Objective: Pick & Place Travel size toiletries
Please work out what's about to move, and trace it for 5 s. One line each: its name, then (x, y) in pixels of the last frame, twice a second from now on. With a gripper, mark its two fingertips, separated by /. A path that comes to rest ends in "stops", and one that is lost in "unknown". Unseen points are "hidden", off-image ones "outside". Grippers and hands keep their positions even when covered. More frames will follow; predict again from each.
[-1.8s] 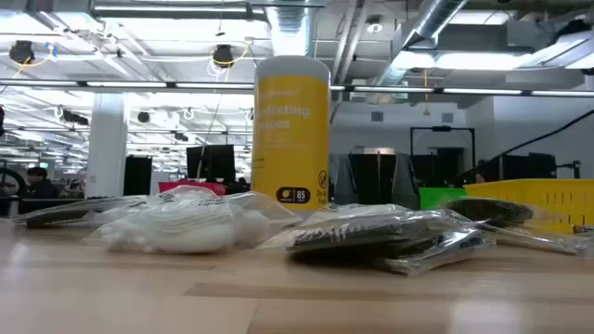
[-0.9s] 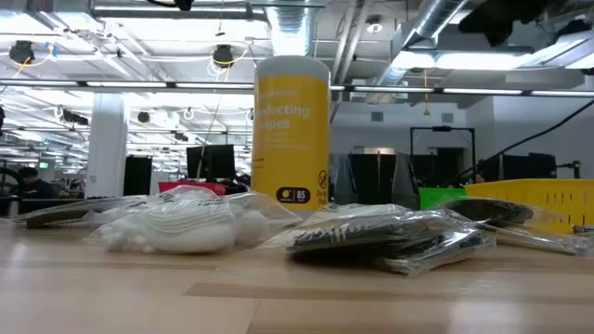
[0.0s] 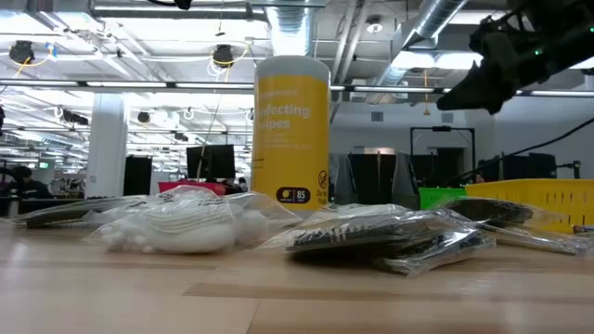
gray toiletry tube: (405, 183) (405, 183) (405, 183) (405, 183) (405, 183) (405, 183) (405, 183) (406, 181) (407, 169) (416, 143) (429, 151)
robot's right gripper: (434, 107)/(434, 108) (428, 128)/(432, 134) (417, 150)/(425, 157) (404, 165)/(413, 170) (392, 174)/(403, 178) (386, 183)/(398, 185) (386, 189)/(395, 190) (387, 188)/(393, 189) (388, 165)/(395, 167) (397, 138)/(406, 141) (412, 149)/(422, 151)

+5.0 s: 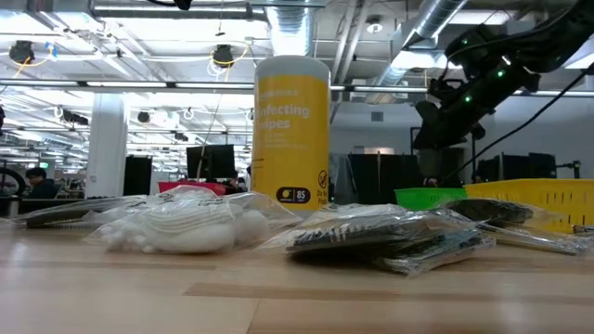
gray toiletry tube: (429, 151) (426, 165) (424, 179) (423, 185) hidden hidden hidden hidden hidden hidden hidden
robot's right gripper: (412, 149)/(422, 151) (410, 164)/(422, 166) (409, 178)/(421, 179) (408, 182)/(422, 184) (406, 180)/(424, 182) (383, 160)/(398, 165) (363, 146)/(374, 153) (359, 145)/(369, 152) (358, 142)/(367, 149) (340, 161)/(350, 165) (329, 184)/(340, 185)

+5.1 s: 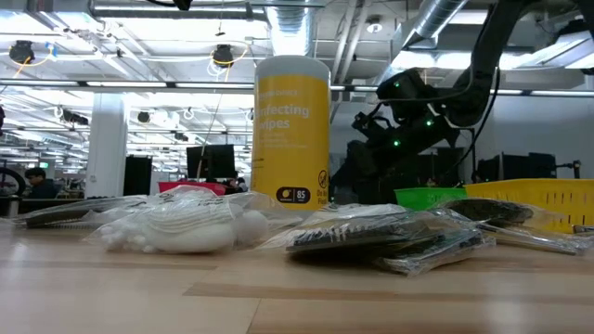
gray toiletry tube: (345, 183) (345, 183) (345, 183) (359, 170) (381, 158) (408, 153) (430, 157) (443, 166) (448, 175) (449, 180) (448, 183)
robot's right gripper: (328, 183)/(340, 184) (331, 184)/(338, 185) (330, 184)/(338, 185) (342, 166)/(350, 169) (367, 152)/(374, 156) (393, 146)/(402, 150) (413, 151)/(423, 154) (425, 160)/(437, 160) (430, 167)/(443, 168) (432, 173)/(447, 174) (429, 169)/(444, 170)

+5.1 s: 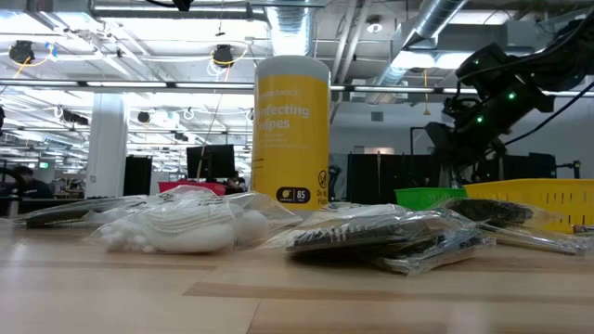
white vanity pack: hidden hidden hidden hidden hidden hidden (181, 202) (186, 161) (191, 119) (197, 78) (239, 40)
robot's left gripper: outside (209, 5)/(208, 3) (185, 109)/(185, 107) (175, 154)/(177, 151) (180, 183)/(187, 183) (183, 199)/(191, 201) (187, 208)/(190, 208) (191, 203)/(191, 203) (206, 136)/(206, 136) (210, 66)/(210, 66) (253, 24)/(253, 23)
robot's right gripper: (426, 166)/(440, 168) (401, 137)/(411, 140) (385, 114)/(395, 119) (378, 103)/(386, 109) (378, 103)/(386, 108) (378, 103)/(386, 108) (378, 103)/(386, 108) (378, 103)/(386, 108) (377, 102)/(385, 107) (372, 91)/(378, 98) (364, 60)/(367, 72)

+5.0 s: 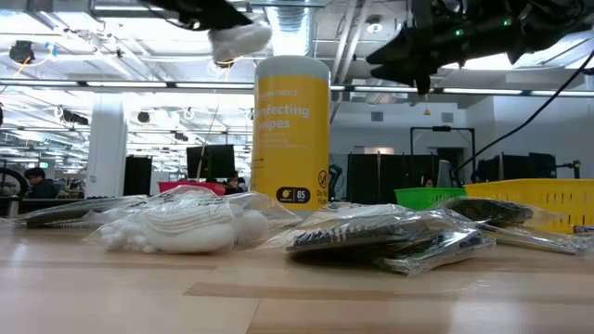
white vanity pack: (239, 40) (286, 33) (323, 19) (337, 18) (340, 14) (334, 15) (334, 13) (370, 25) (446, 75) (503, 115) (528, 132)
robot's left gripper: (253, 24)/(253, 23) (299, 13)/(299, 13) outside outside outside outside outside outside outside outside outside
robot's right gripper: (364, 60)/(367, 72) (360, 15)/(360, 32) (354, 5)/(352, 25) (350, 3)/(348, 23) outside/(346, 20) (332, 9)/(331, 11) (338, 5)/(338, 5) (383, 26)/(383, 26) (458, 74)/(458, 74) (507, 114)/(507, 114) (532, 133)/(532, 133)

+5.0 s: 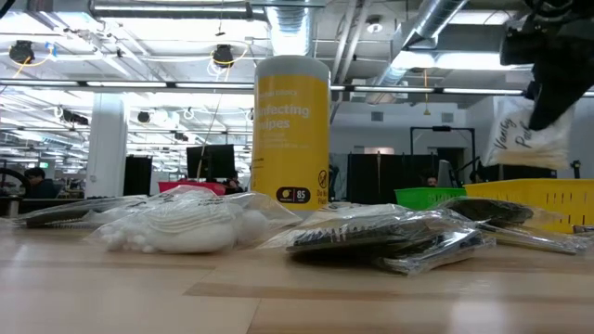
white vanity pack: (528, 132) (535, 146) (529, 156) (535, 180) (530, 184) stops
white vanity pack: (176, 208) (176, 208) (176, 208) (176, 208) (176, 208) (176, 208) (176, 208) (176, 208) (175, 209) (174, 211) (198, 188)
robot's left gripper: outside outside outside outside outside (252, 49)/(249, 44) (212, 144)/(207, 143) (192, 179)/(185, 174) (189, 196)/(178, 191) (181, 198)/(180, 198) (198, 177)/(198, 177)
robot's right gripper: (532, 133)/(532, 133) (537, 143)/(537, 144) (532, 159)/(532, 160) (535, 159)/(533, 161) (535, 146)/(530, 152) (511, 86)/(502, 102) (503, 51)/(488, 74) (500, 48)/(485, 71) (493, 67)/(479, 86) stops

